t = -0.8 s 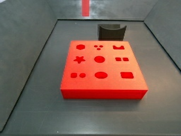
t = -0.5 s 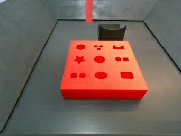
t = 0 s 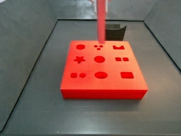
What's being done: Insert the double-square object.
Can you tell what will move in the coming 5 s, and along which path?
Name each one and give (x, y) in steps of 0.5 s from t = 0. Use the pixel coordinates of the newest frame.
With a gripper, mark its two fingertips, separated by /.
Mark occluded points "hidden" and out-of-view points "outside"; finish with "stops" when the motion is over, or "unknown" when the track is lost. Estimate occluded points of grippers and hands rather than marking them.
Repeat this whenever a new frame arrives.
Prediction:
red two-pronged double-square peg: (101, 20) (110, 25) (114, 28) (117, 30) (115, 31) (119, 32) (122, 33) (124, 34) (127, 36) (132, 43) (129, 44)
gripper: (108, 11)/(92, 12) (117, 19)/(101, 20) (122, 24)/(107, 24) (124, 27)/(111, 24) (122, 27)/(110, 24) (127, 29)/(116, 24) (128, 31)/(121, 25) (125, 33)/(122, 27) (127, 33)/(126, 27) (134, 41)/(131, 34) (129, 42)/(127, 36)

